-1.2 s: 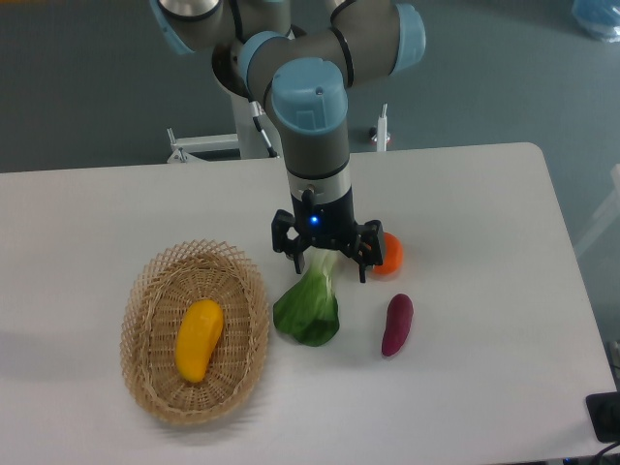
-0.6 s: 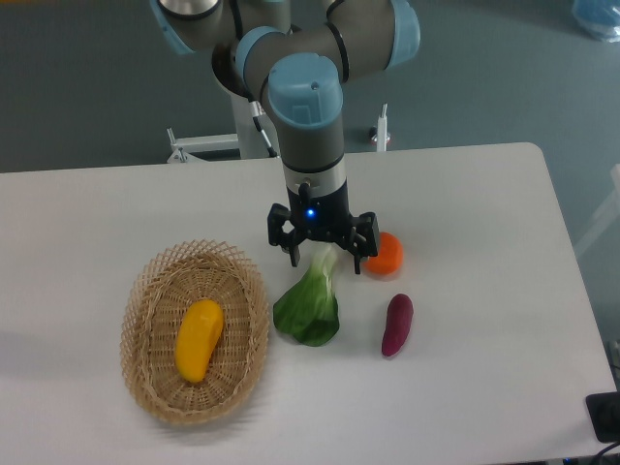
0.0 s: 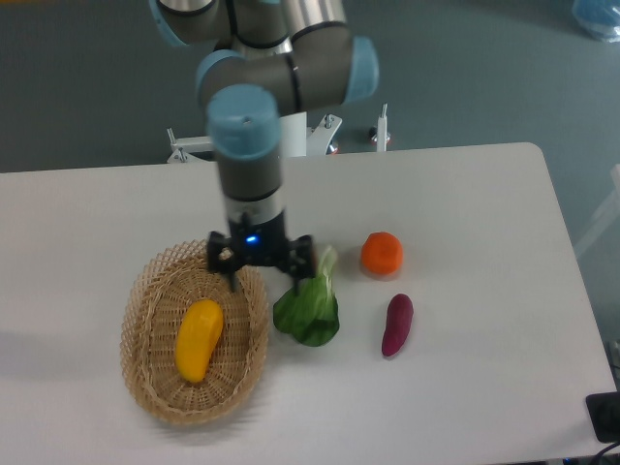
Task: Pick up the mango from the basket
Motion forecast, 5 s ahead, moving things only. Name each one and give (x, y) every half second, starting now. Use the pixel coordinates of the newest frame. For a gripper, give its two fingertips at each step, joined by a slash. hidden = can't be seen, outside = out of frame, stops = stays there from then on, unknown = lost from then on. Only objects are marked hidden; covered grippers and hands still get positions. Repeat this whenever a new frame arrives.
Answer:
yellow mango: (199, 340) (199, 340) (199, 340) (199, 340) (198, 340) (249, 325) (357, 286) (439, 252) (487, 232) stops
gripper: (297, 290)/(240, 288) (224, 322)/(171, 312) (223, 330)/(175, 315) (220, 329)/(179, 316) (214, 328)/(186, 319) (261, 313)/(231, 307) (382, 266)/(350, 259) (489, 223)/(457, 215) (505, 221)/(473, 213) stops

